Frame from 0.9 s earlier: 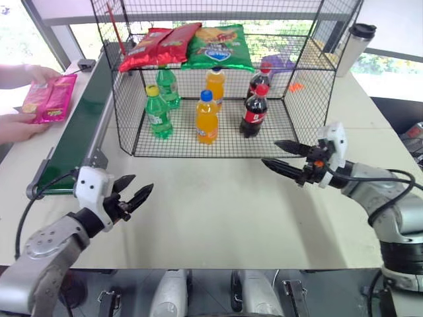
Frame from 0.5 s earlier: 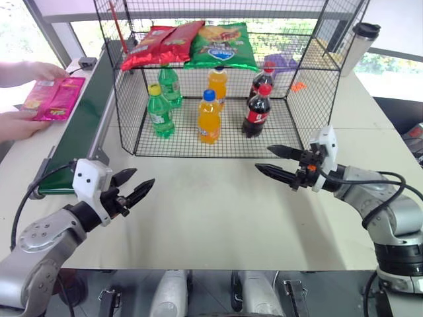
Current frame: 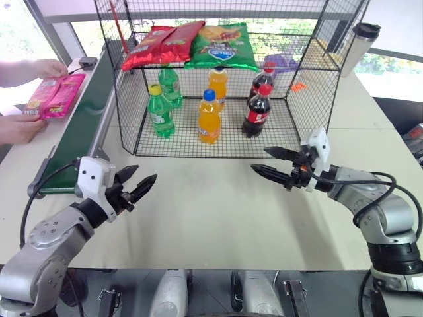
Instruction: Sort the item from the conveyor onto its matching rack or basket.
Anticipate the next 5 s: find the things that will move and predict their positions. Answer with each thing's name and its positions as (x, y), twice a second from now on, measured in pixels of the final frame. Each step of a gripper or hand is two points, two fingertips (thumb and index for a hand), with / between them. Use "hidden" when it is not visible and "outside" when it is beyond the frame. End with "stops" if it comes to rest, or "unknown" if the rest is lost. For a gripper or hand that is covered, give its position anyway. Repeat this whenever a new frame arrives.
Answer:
pink chip bag: (54, 96) (55, 94) (93, 52) (102, 60) (97, 77) (84, 98) (71, 122) (59, 152) (50, 175) (31, 140) (10, 92)
left gripper: (139, 166)/(157, 174) (139, 167)/(158, 176) (139, 167)/(157, 175) (138, 166)/(157, 175) (117, 174)/(128, 177) (65, 191)/(55, 181) (35, 201)/(13, 183) (41, 201)/(20, 185) (38, 200)/(31, 189) outside outside
right gripper: (264, 149)/(251, 166) (260, 149)/(248, 165) (259, 146)/(246, 163) (259, 145)/(246, 162) (248, 144)/(237, 163) (218, 141)/(211, 164) (197, 143)/(193, 170) (200, 145)/(195, 171) (201, 144)/(196, 170) (205, 134)/(199, 158) (210, 121)/(203, 143)
hand on the left: (40, 116)/(47, 122) (40, 114)/(47, 120) (80, 64)/(86, 71) outside outside outside outside outside outside outside outside
hand on the right: (60, 75)/(68, 73) (61, 74)/(68, 71) (92, 38)/(98, 36) (53, 51)/(63, 46) (26, 79)/(40, 77) outside outside outside outside outside outside

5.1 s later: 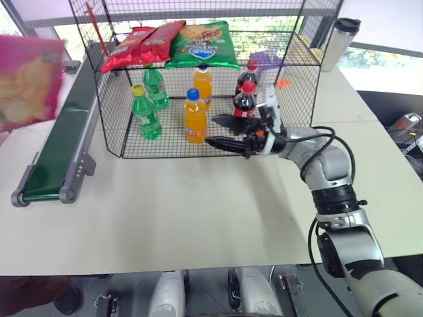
pink chip bag: (5, 82) (49, 60) (92, 59) (135, 58) (155, 60) (289, 24) (279, 24) (270, 31) (269, 33) (267, 39) (265, 44)
left gripper: outside outside outside (85, 36)/(89, 30) (87, 40)/(93, 50) (78, 82)/(86, 92) (133, 99)/(144, 110) (145, 110)/(160, 120) (146, 112)/(161, 121) (148, 116)/(163, 124) (150, 119)/(163, 127)
right gripper: (211, 119)/(204, 140) (208, 107)/(202, 120) (201, 94)/(195, 99) (194, 81)/(188, 79) (202, 75)/(198, 71) (311, 30)/(309, 25) (301, 25)/(305, 20) (280, 47)/(283, 42) (278, 48)/(282, 43) (274, 53)/(278, 48) (271, 63)/(276, 51)

